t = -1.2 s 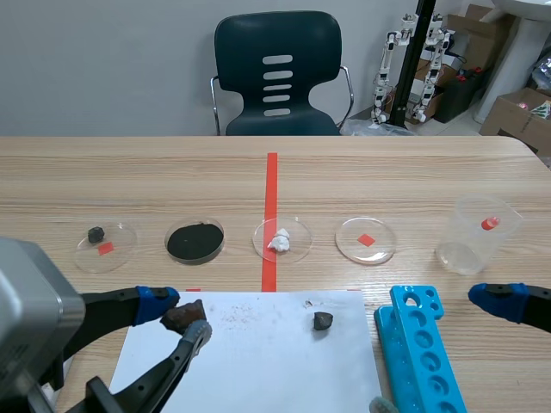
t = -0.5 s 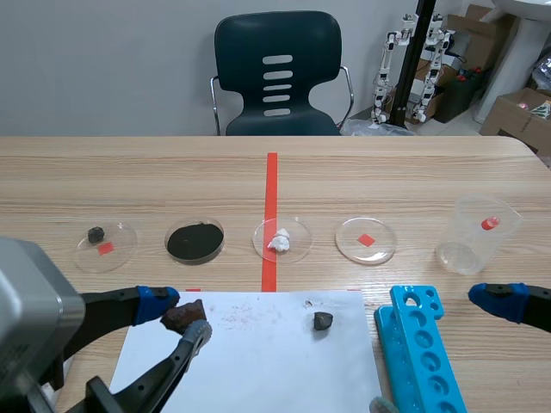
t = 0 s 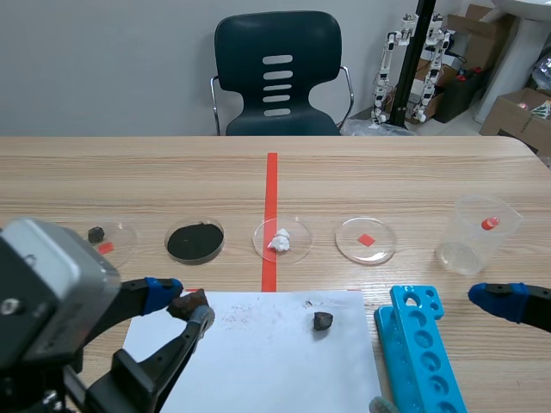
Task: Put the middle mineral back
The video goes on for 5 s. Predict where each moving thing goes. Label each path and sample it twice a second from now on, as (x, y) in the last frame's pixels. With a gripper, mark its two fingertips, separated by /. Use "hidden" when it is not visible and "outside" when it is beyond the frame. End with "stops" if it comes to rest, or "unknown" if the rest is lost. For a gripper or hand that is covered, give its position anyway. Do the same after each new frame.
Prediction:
dark reddish-brown mineral: (188, 305) (248, 314) (251, 307) (245, 311) stops
robot's left gripper: (180, 296)/(198, 310) (243, 308)/(256, 318) (251, 293)/(262, 301) (240, 306)/(251, 313) (235, 304)/(253, 316) (217, 292)/(269, 329) (220, 273)/(276, 313) stops

